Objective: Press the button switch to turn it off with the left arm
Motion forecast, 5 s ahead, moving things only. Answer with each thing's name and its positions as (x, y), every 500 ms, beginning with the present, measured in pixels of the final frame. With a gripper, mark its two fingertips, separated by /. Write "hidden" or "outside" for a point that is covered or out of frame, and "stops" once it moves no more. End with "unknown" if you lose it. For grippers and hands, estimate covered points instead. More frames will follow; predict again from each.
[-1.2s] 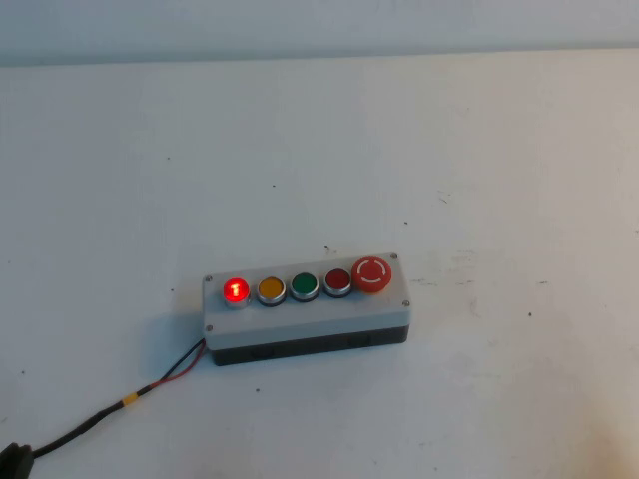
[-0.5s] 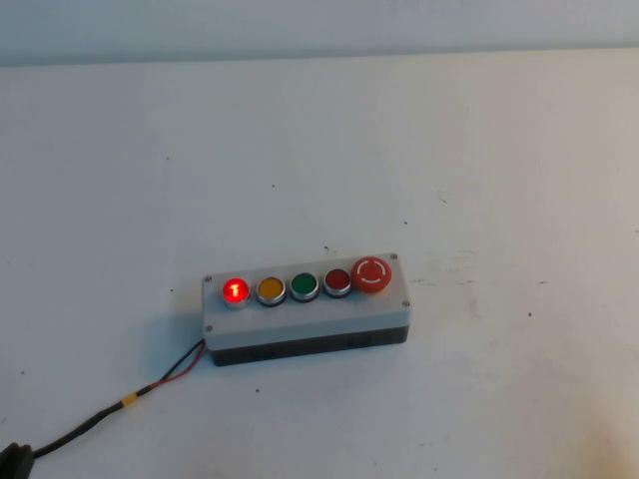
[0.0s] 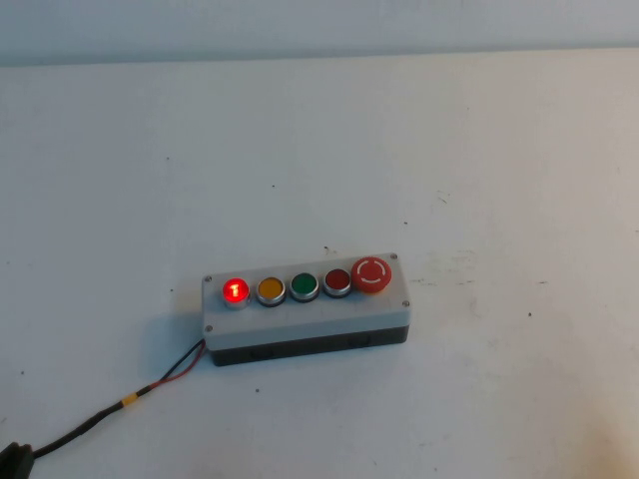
robot's left gripper: (20, 462)/(20, 462) (20, 462)/(20, 462) (20, 462)/(20, 462) (20, 462)/(20, 462) (20, 462)/(20, 462) (18, 457)/(18, 457) (23, 432)/(23, 432) (33, 395)/(33, 395) (107, 327)/(107, 327) (248, 242)/(248, 242) (235, 284)/(235, 284)

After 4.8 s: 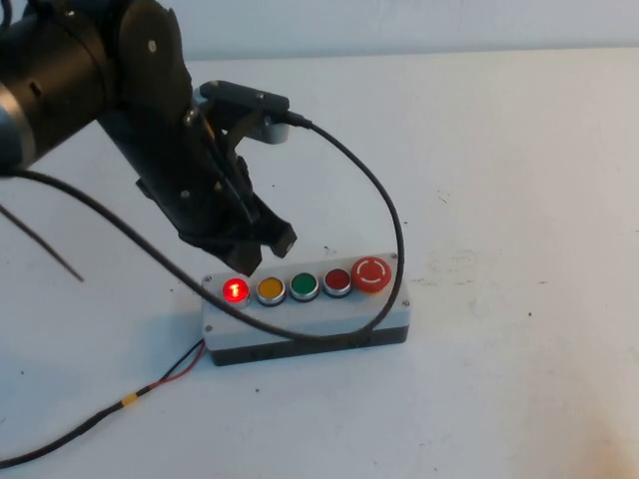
robot's left gripper: (250, 265)/(250, 265) (232, 302)/(232, 302) (236, 283)/(236, 283) (238, 291)/(238, 291) (238, 289)/(238, 289) (175, 258)/(175, 258) (96, 354)/(96, 354) (86, 361)/(86, 361) (18, 345)/(18, 345) outside (27, 463)/(27, 463)

